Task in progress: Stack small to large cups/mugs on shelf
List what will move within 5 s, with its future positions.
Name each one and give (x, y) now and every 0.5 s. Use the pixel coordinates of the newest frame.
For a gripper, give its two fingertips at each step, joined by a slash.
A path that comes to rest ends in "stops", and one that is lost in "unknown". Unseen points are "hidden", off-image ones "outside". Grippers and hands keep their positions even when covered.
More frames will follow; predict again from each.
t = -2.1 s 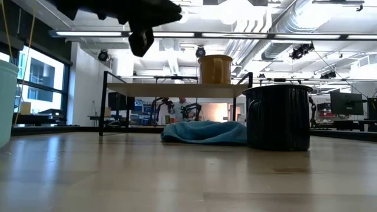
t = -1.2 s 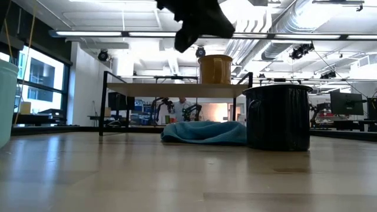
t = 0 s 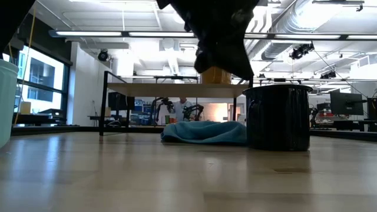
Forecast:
black enamel mug: (277, 118) (277, 118) (277, 118) (277, 118) (277, 118) (277, 118) (277, 118) (273, 117) (250, 114) (231, 111) (230, 98)
robot's left gripper: (250, 78)/(252, 76) (255, 73)/(257, 71) (260, 69)/(262, 67) (252, 76)/(259, 70) (246, 81)/(262, 70) (248, 95)/(261, 88) (250, 98)/(263, 91) (252, 107)/(258, 104) (240, 115)/(240, 114) (217, 125)/(218, 125) (237, 98)/(238, 97)

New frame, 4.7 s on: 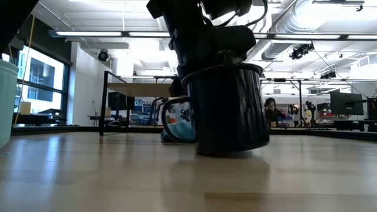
black enamel mug: (224, 110) (233, 92) (235, 94) (237, 97) (241, 106) (246, 114) (246, 114) (246, 114) (250, 114) (259, 114) (270, 114)
robot's left gripper: (219, 123)/(220, 123) (231, 101)/(235, 99) (224, 104)/(228, 102) (224, 104)/(229, 101) (224, 105)/(236, 96) (220, 106)/(234, 96) (199, 83)/(202, 73) (184, 94)/(184, 86) (189, 105)/(190, 98) (193, 110)/(197, 104) (223, 102)/(234, 87)

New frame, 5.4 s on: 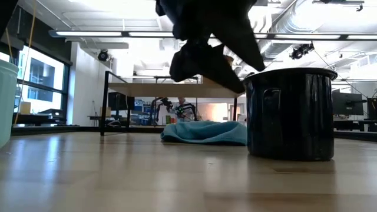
black enamel mug: (290, 114) (290, 114) (290, 114) (290, 114) (290, 114) (290, 114) (289, 114) (282, 114) (266, 114) (229, 114) (216, 109)
robot's left gripper: (242, 91)/(259, 72) (236, 74)/(243, 66) (260, 52)/(263, 46) (274, 69)/(276, 66) (283, 72)/(286, 69) (289, 77)/(292, 74) (289, 85)/(291, 84) (276, 93)/(277, 93) (251, 100)/(252, 100) (223, 88)/(224, 88) (217, 73)/(217, 73)

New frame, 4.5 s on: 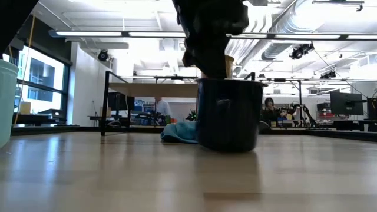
black enamel mug: (229, 114) (216, 109) (200, 112) (192, 115) (192, 115) (194, 113) (222, 91) (243, 78) (252, 73) (261, 67) (272, 64)
robot's left gripper: (223, 88)/(224, 88) (217, 73)/(217, 73) (216, 85)/(216, 85) (213, 93)/(213, 93) (213, 92)/(213, 92) (216, 89)/(216, 89) (240, 62)/(240, 62) (259, 41)/(259, 41) (263, 38)/(263, 38) (271, 30)/(271, 30) (270, 31)/(271, 30)
robot's right gripper: outside outside outside outside outside outside/(309, 9) (306, 38)/(302, 50) (291, 65)/(292, 73) (282, 52)/(283, 59) (279, 56)/(280, 61) (285, 60)/(285, 60)

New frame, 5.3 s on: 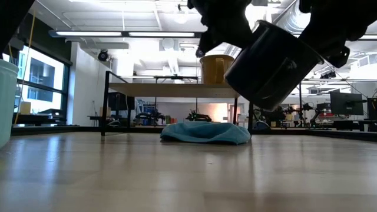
black enamel mug: (271, 65) (269, 73) (261, 79) (251, 78) (243, 74) (238, 77) (235, 80) (238, 79) (232, 86) (226, 75) (213, 40)
robot's left gripper: (255, 49)/(255, 49) (237, 59)/(242, 54) (237, 46)/(246, 36) (236, 47)/(246, 37) (230, 50)/(241, 42) (230, 51)/(231, 50) (227, 54)/(227, 54) (226, 54)/(226, 54) (222, 59)/(222, 58) (216, 50)/(217, 50) (201, 22)/(201, 22)
robot's right gripper: (284, 62)/(284, 63) (280, 69)/(280, 69) (276, 73)/(276, 73) (267, 75)/(267, 75) (261, 67)/(261, 67) (256, 62)/(256, 62) (255, 59)/(255, 59) (253, 40)/(254, 46) (270, 1)/(268, 10) outside outside

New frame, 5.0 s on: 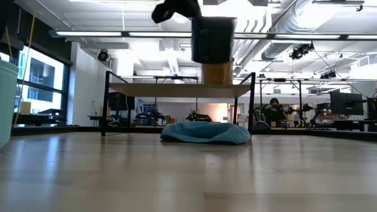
black enamel mug: (213, 40) (191, 38) (184, 42) (182, 53) (181, 64) (179, 70) stops
robot's left gripper: (201, 22)/(201, 22) (181, 22)/(181, 22) (175, 28)/(175, 28) (170, 35)/(170, 35) (171, 52)/(171, 52) (169, 60)/(169, 59) (166, 61)/(166, 61) stops

